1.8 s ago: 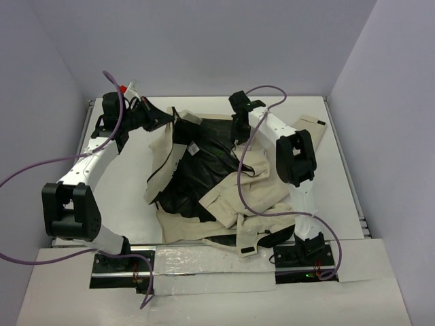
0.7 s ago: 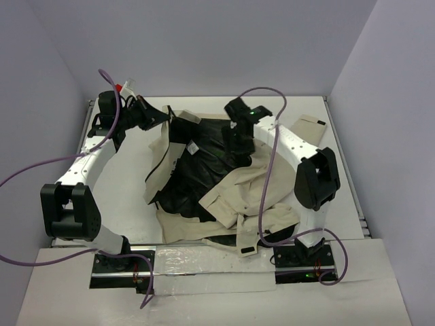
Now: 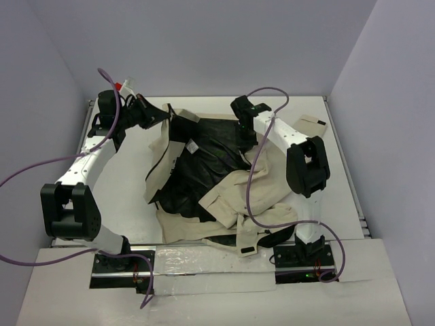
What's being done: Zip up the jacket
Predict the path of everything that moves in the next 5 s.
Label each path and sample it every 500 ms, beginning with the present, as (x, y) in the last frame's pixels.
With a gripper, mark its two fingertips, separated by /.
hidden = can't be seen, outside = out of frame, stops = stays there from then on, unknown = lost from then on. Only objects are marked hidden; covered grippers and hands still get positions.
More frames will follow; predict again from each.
robot's left gripper: (170, 114)/(170, 114) (165, 110)/(165, 110) (163, 110)/(163, 110) (162, 112)/(162, 112) (162, 116)/(162, 116) stops
robot's right gripper: (244, 152)/(244, 152) (228, 183)/(228, 183) (210, 161)/(226, 156) (216, 146)/(231, 144) (207, 156)/(221, 154) (207, 154)/(220, 151) (201, 147)/(215, 143) (204, 155)/(213, 153) (203, 155)/(217, 151) (206, 155)/(220, 151) (207, 155)/(218, 152)

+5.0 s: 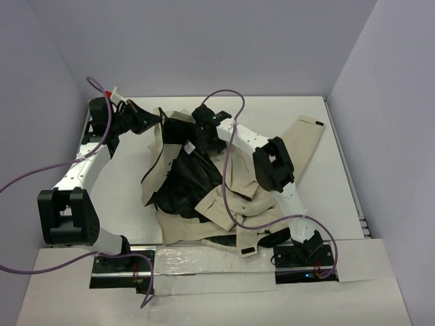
robot's right gripper: (207, 155)/(219, 152) (208, 146)/(225, 142) (207, 153)/(221, 150) (211, 153)/(216, 151) (213, 147)/(213, 147) (209, 151)/(209, 151) (191, 174)/(202, 171) (185, 182)/(198, 175) (183, 183)/(194, 175) (187, 179)/(191, 176) (193, 169)/(195, 168)

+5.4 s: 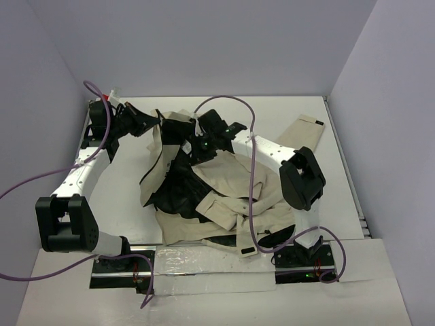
robot's left gripper: (159, 119)/(159, 119) (161, 120)/(161, 120) (169, 126)/(169, 126) (175, 131)/(175, 131) (175, 133)/(175, 133) stops
robot's right gripper: (192, 164)/(194, 164) (197, 147)/(197, 147) (191, 124)/(191, 124) (189, 125)/(189, 125) (191, 124)/(191, 124) (193, 120)/(193, 120) (186, 123)/(186, 123) (185, 125)/(185, 125) (184, 134)/(184, 134) stops

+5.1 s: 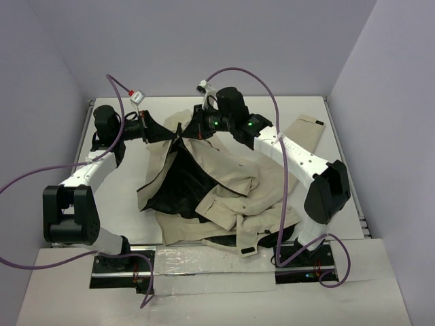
robot's right gripper: (182, 135)/(182, 135) (186, 130)/(186, 130) (184, 129)/(184, 129) (192, 135)/(192, 135) (197, 132)/(197, 132) (194, 129)/(194, 129) (191, 124)/(191, 124) (187, 125)/(187, 125) (186, 126)/(186, 126) (184, 130)/(184, 130) (184, 129)/(184, 129)

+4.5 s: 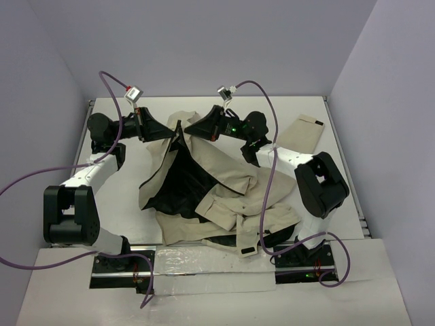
robot's left gripper: (176, 133)/(176, 133) (176, 133)/(176, 133) (176, 134)/(176, 134) (177, 137)/(177, 137) (178, 137)/(178, 137) (180, 137)/(180, 137) (180, 137)/(180, 137) (167, 130)/(168, 127) (169, 129)/(170, 125) (174, 129)/(174, 123) (180, 130)/(177, 125)
robot's right gripper: (184, 130)/(184, 130) (184, 129)/(184, 129) (185, 129)/(185, 129) (185, 127)/(185, 127) (186, 127)/(186, 127) (188, 124)/(188, 124) (189, 124)/(189, 124) (191, 116)/(191, 116) (192, 115)/(192, 115) (192, 115)/(192, 115) (191, 110)/(191, 110)

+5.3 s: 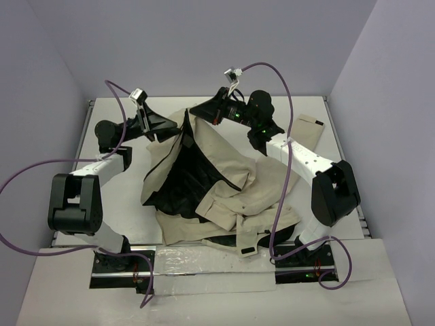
beige jacket with black lining: (222, 180) (222, 180) (222, 180) (223, 178) (220, 163) (224, 141) (232, 134) (236, 129) (235, 124) (233, 134) (232, 141)
robot's left gripper: (181, 129)/(177, 123) (185, 129)/(182, 123) (184, 126)/(184, 126) (186, 122)/(186, 122) (188, 125)/(188, 125) (202, 153)/(202, 153) (195, 183)/(195, 183) (191, 168)/(191, 168) (193, 129)/(193, 129) (196, 133)/(196, 133) (203, 131)/(203, 131)
robot's right gripper: (190, 109)/(190, 109) (191, 110)/(191, 110) (190, 109)/(190, 109) (185, 99)/(185, 99) (185, 51)/(185, 51) (232, 17)/(232, 17) (252, 22)/(252, 22) (260, 7)/(260, 7) (266, 10)/(266, 10) (266, 19)/(266, 19) (242, 83)/(264, 85)

